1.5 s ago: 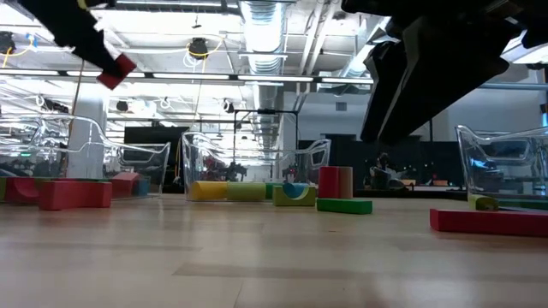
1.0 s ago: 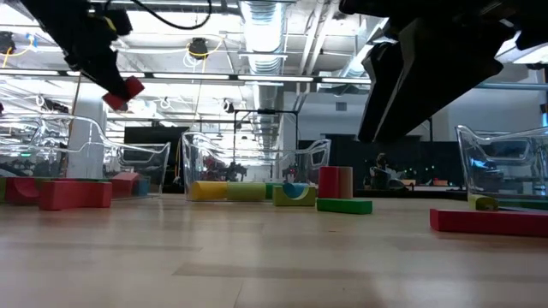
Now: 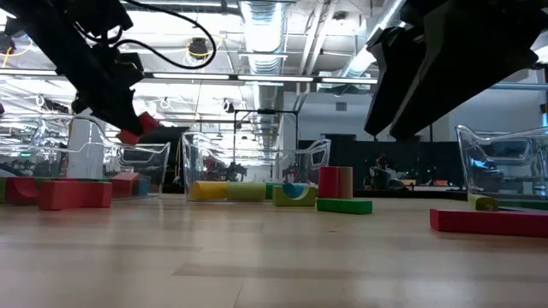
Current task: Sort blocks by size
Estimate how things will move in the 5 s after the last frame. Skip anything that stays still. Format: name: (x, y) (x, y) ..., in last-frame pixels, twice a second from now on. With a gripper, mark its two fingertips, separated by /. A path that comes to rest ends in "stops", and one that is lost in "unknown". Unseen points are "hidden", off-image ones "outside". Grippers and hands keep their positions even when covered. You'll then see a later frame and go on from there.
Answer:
red arch block: (138, 128) (132, 148) (127, 168) (123, 180) stops
long red plank block: (491, 222) (491, 222) (491, 222) (491, 222) (491, 222) (491, 222) (491, 222) (492, 222) (492, 222) (436, 166) (381, 110)
robot's left gripper: (138, 133)/(140, 133) (125, 140)/(128, 140) (119, 142)/(125, 142) (123, 140)/(132, 139) (157, 115)/(164, 109) (184, 61)/(182, 51) (206, 68)/(199, 60) (216, 90)/(209, 85) (215, 85)/(207, 80) (214, 84)/(205, 78) (208, 79)/(197, 72)
robot's right gripper: (397, 135)/(368, 130) (393, 133)/(365, 129) (391, 133)/(364, 128) (388, 133)/(362, 129) (397, 138)/(369, 133) (465, 172)/(425, 169) (464, 201)/(432, 199) (463, 212)/(438, 206) (464, 236)/(437, 224) (438, 215)/(420, 209) (352, 106)/(342, 106)

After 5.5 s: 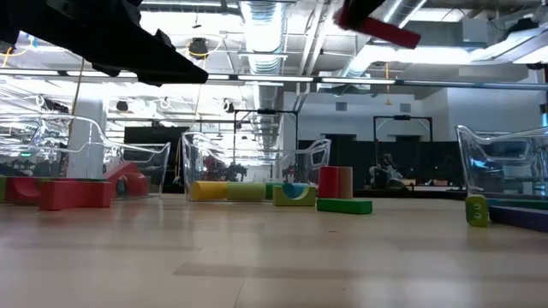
long red plank block: (378, 29) (447, 9) (492, 2) (516, 22) (534, 71) (542, 106) (538, 139) (528, 174) (522, 175) (516, 175) (516, 175)
robot's right gripper: (350, 27)/(343, 28) (413, 16)/(403, 16) outside (496, 21)/(486, 25) (538, 76)/(526, 77) outside/(546, 108) outside outside outside outside/(544, 123) (510, 77)/(499, 80)

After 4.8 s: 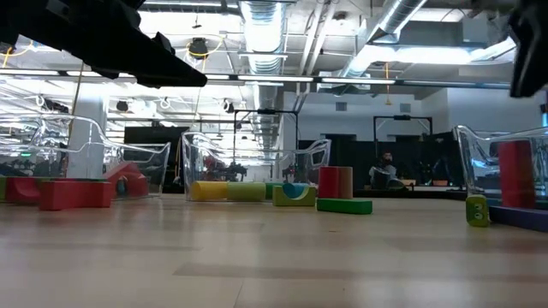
green cylinder block: hidden hidden hidden hidden hidden hidden hidden hidden hidden (485, 100) (363, 45)
robot's left gripper: (204, 81)/(192, 74) (210, 80)/(200, 73) (210, 80)/(200, 72) (210, 80)/(201, 71) (212, 74)/(203, 64) (212, 74)/(203, 64) (211, 76)/(202, 67) (211, 77)/(201, 68) (211, 77)/(201, 68) (215, 65)/(207, 54) (233, 22)/outside
robot's right gripper: (526, 95)/(515, 94) (495, 40)/(475, 55) outside/(496, 24) outside/(510, 45) outside outside/(543, 139) outside outside outside (519, 88)/(474, 98) (370, 13)/(347, 28)

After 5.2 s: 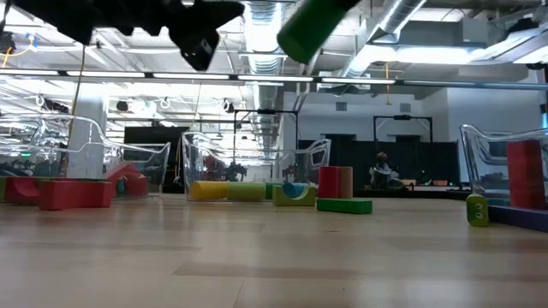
green cylinder block: (314, 23) (291, 22) (284, 18) (283, 18) (280, 25) (269, 51) (253, 89) (236, 128) (229, 148) (228, 151) hidden
robot's left gripper: (241, 10)/outside (279, 31)/outside (301, 35)/outside (299, 35)/(285, 8) (293, 34)/(278, 7) (279, 68)/(265, 47) (259, 90)/(258, 87) (229, 142)/(231, 142) (227, 151)/(229, 151) (224, 153)/(227, 153) (236, 140)/(239, 138)
robot's right gripper: (341, 8)/(321, 21) (314, 9)/(299, 20) (310, 2)/(294, 14) (308, 5)/(294, 14) (329, 21)/(311, 31) (370, 39)/(347, 46) (399, 42)/(370, 50) (405, 33)/(375, 41) (401, 31)/(374, 40) stops

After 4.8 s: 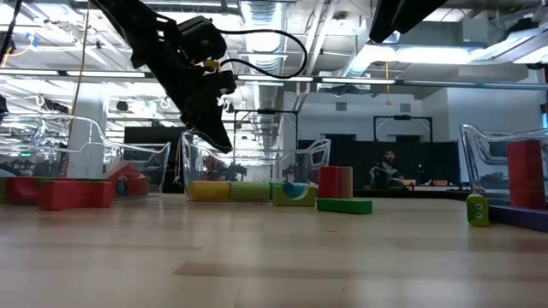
robot's left gripper: (226, 151)/(229, 151) (255, 114)/(257, 111) (243, 92)/(233, 84) (207, 63)/(179, 52) (191, 99)/(164, 97) (200, 96)/(175, 93) (199, 112)/(174, 109) (195, 111)/(169, 108) (196, 101)/(168, 98) (200, 96)/(172, 92) (200, 96)/(171, 92)
robot's right gripper: (400, 30)/(374, 39) (404, 34)/(378, 42) (425, 49)/(398, 54) (431, 67)/(406, 69) (439, 131)/(419, 122) (462, 139)/(432, 131) (479, 142)/(449, 132) (344, 127)/(335, 121) (301, 170)/(303, 161) (295, 183)/(301, 175) (306, 202)/(312, 192)

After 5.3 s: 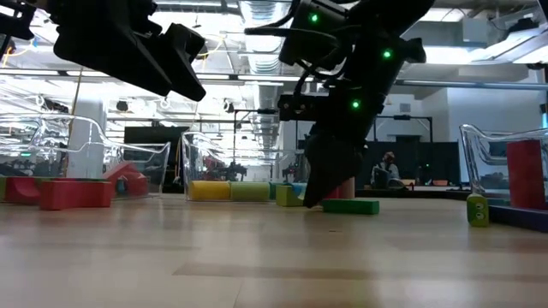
robot's left gripper: (200, 96)/(172, 92) (203, 93)/(176, 89) (203, 94)/(176, 89) (203, 94)/(175, 89) (203, 94)/(176, 89) (202, 95)/(175, 90) (202, 95)/(175, 90) (203, 94)/(176, 89) (204, 92)/(177, 87) (204, 92)/(178, 86) (210, 87)/(184, 82)
robot's right gripper: (307, 204)/(312, 193) (281, 188)/(291, 180) (276, 196)/(288, 189) (281, 200)/(285, 196) (284, 192)/(287, 190) (303, 167)/(305, 165) (318, 177)/(323, 167) (312, 193)/(319, 184) (305, 199)/(314, 192) (306, 210)/(312, 205) (307, 195)/(312, 191)

